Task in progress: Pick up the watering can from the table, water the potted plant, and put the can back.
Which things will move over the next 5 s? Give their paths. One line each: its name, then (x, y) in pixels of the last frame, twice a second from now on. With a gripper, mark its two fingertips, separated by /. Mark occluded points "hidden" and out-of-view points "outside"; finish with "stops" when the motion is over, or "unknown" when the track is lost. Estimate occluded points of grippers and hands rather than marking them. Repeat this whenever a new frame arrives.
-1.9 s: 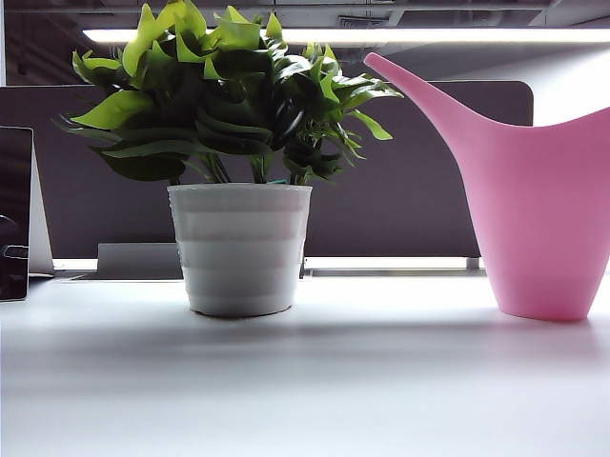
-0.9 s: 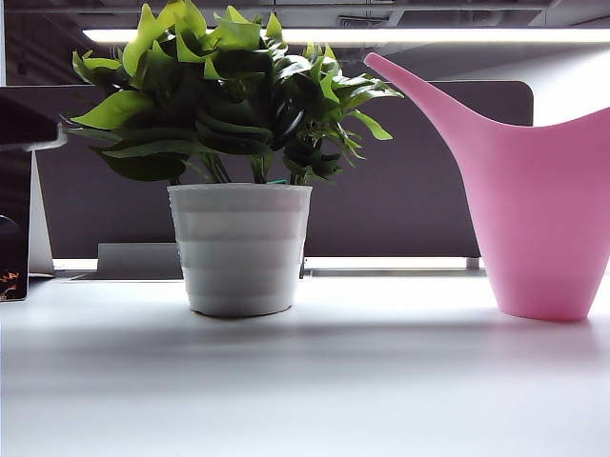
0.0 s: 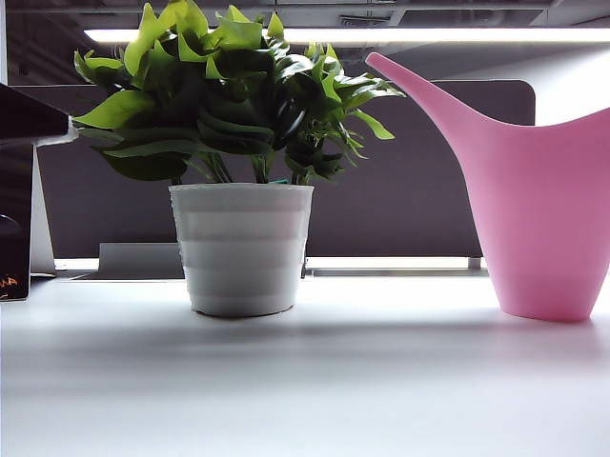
pink watering can: (536, 192) (536, 192) (536, 192) (536, 191) (535, 191) (533, 188) (532, 184) (539, 138) (557, 81) (553, 40) (556, 16)
robot's left gripper: (76, 134)/(76, 134) (76, 134)/(76, 134) (76, 135)/(76, 135) (76, 136)/(76, 136) (76, 136)/(76, 136) (76, 136)/(76, 136) (76, 136)/(76, 136) (76, 136)/(76, 136) (76, 136)/(76, 136) outside outside

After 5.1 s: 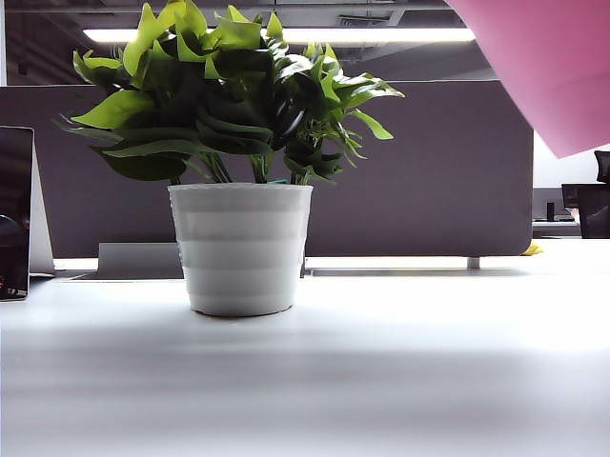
pink watering can: (557, 9) (556, 0) (566, 0) (570, 0) (540, 0) (529, 0) (528, 0) (529, 0) (526, 0) (520, 0) (514, 0)

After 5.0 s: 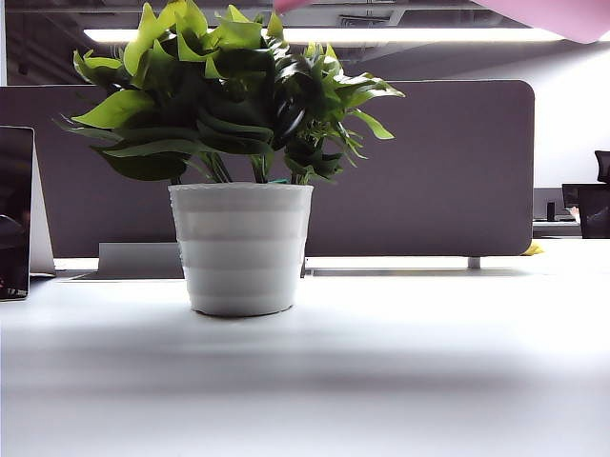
pink watering can: (514, 0) (519, 0) (526, 0) (529, 0) (529, 0) (537, 0) (552, 0) (568, 0) (571, 53) (572, 112) (574, 165)

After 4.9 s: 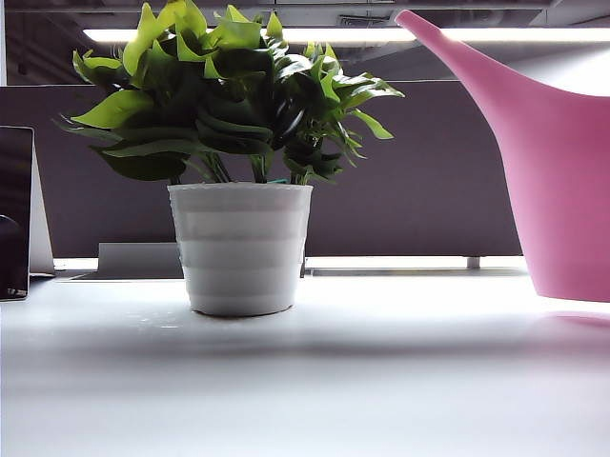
pink watering can: (573, 163) (578, 175) (580, 185) stops

